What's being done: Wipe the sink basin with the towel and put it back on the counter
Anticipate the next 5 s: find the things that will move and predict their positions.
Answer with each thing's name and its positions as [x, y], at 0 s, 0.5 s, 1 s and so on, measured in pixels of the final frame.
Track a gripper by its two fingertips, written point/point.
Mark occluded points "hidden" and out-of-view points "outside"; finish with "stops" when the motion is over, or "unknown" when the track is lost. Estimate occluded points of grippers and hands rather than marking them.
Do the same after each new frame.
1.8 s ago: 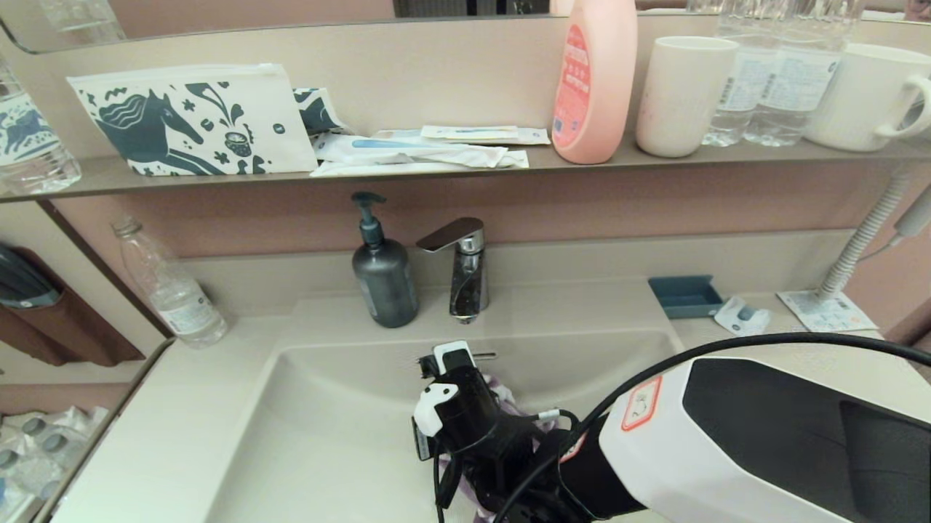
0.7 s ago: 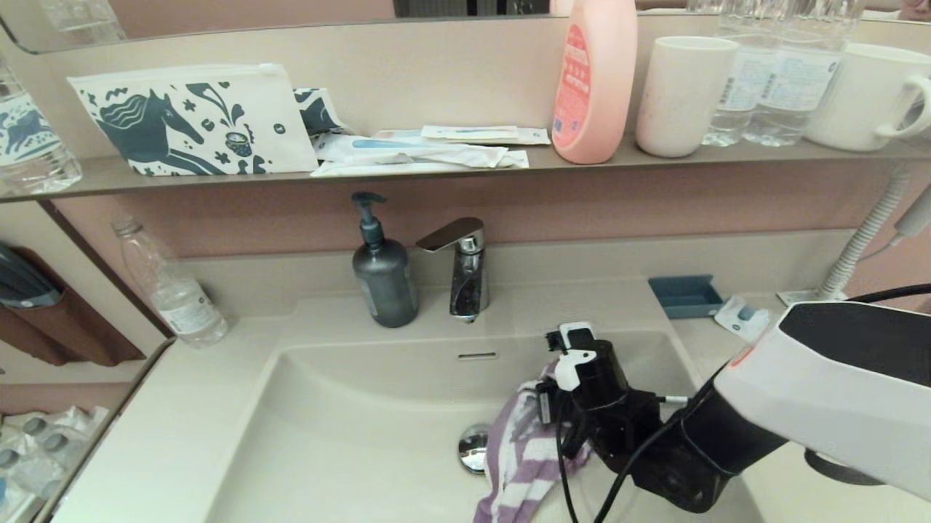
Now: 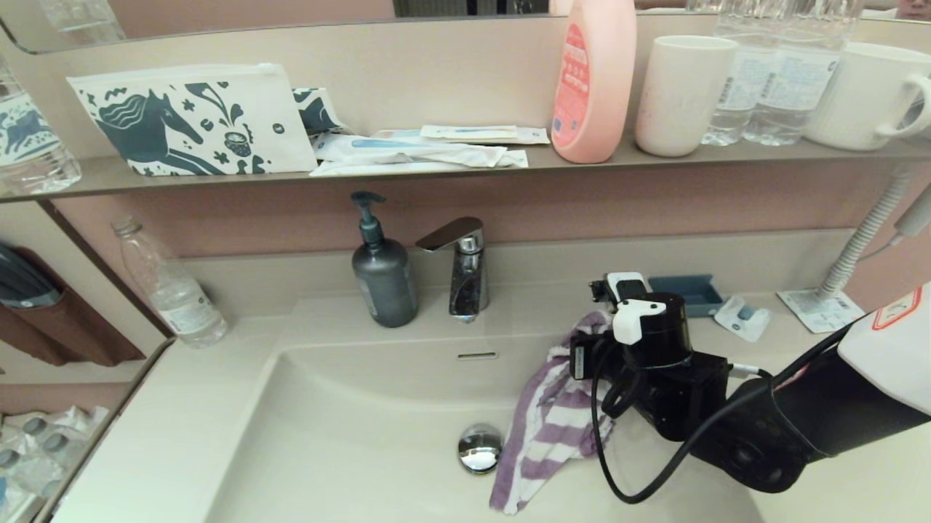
purple and white striped towel: [557, 410] [577, 382] [589, 323] [573, 343] [571, 345] [574, 346] [610, 343] [617, 341] [571, 340] [541, 340] [558, 341]
robot's right gripper: [575, 327]/[579, 327] [596, 298]/[601, 298] [578, 235]/[583, 235] [538, 274]/[542, 275] [541, 303]/[545, 303] [557, 316]/[561, 316] [620, 318]/[624, 319] [618, 313]/[622, 313] [536, 314]/[540, 314] [504, 329]/[507, 329] [545, 318]/[548, 317]

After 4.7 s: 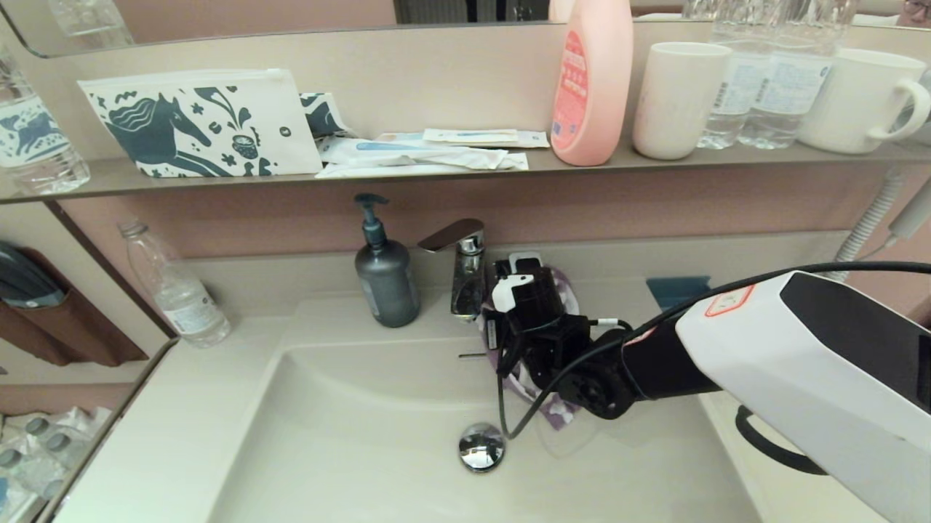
purple and white striped towel: [540, 340] [568, 342] [595, 344] [623, 352] [652, 372] [713, 362] [814, 346] [865, 372] [865, 426] [855, 445] [848, 445]
robot's right gripper: [517, 324]/[520, 323] [557, 318]/[561, 318] [604, 324]/[608, 325] [640, 331]/[644, 331] [678, 333]/[682, 333] [763, 319]/[769, 319] [925, 251]/outside outside outside outside [864, 454]/[871, 455]

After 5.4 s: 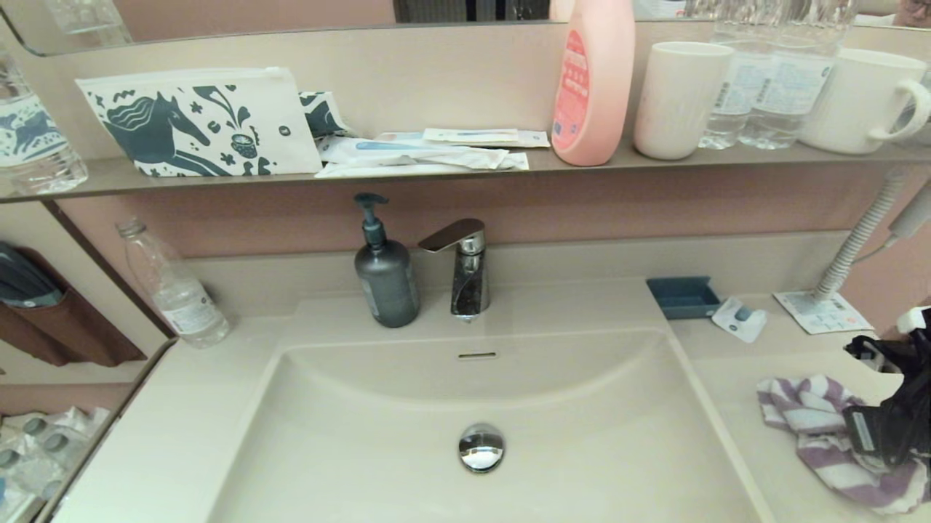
purple and white striped towel: [841, 440] [834, 439] [814, 436] [774, 408] [739, 366] [777, 362] [826, 410] [786, 445] [750, 399] [736, 369] [749, 348]
small white and blue packet: [742, 318] [742, 318] [742, 318] [742, 318] [743, 314] [753, 313] [773, 316] [775, 317] [773, 314] [771, 311] [779, 308]
robot's right gripper: [849, 449]/[855, 450] [843, 484]/[848, 485] [813, 468]/[818, 469] [751, 412]/[756, 412] [736, 369]/[740, 369] [800, 374]/[805, 374] [851, 447]/[856, 447] [784, 494]/[789, 493] [728, 412]/[732, 412] [716, 375]/[720, 375] [755, 363]/[759, 363]

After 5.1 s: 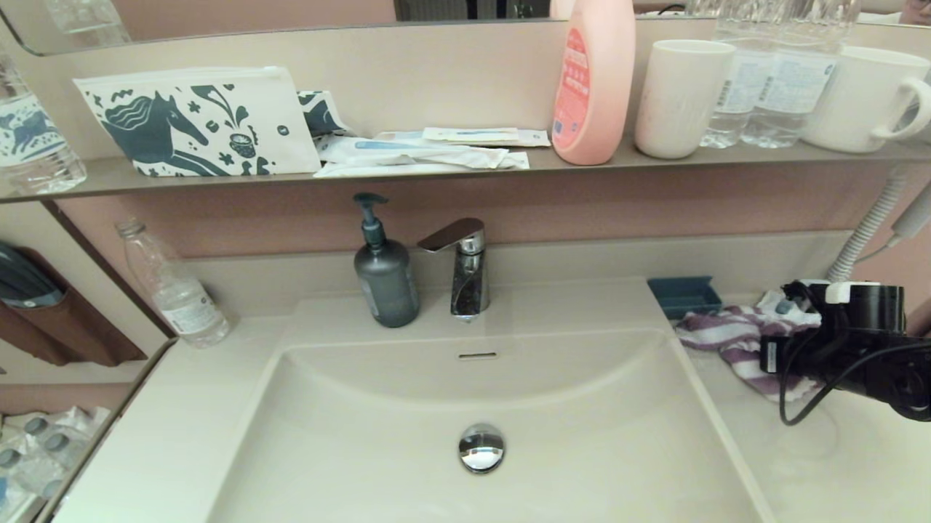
purple and white striped towel: [754, 346] [769, 360] [809, 359] [866, 447] [867, 468] stops
robot's right gripper: [761, 361]/[765, 361] [783, 358]/[788, 358] [857, 344]/[863, 345] outside outside outside outside outside outside outside outside

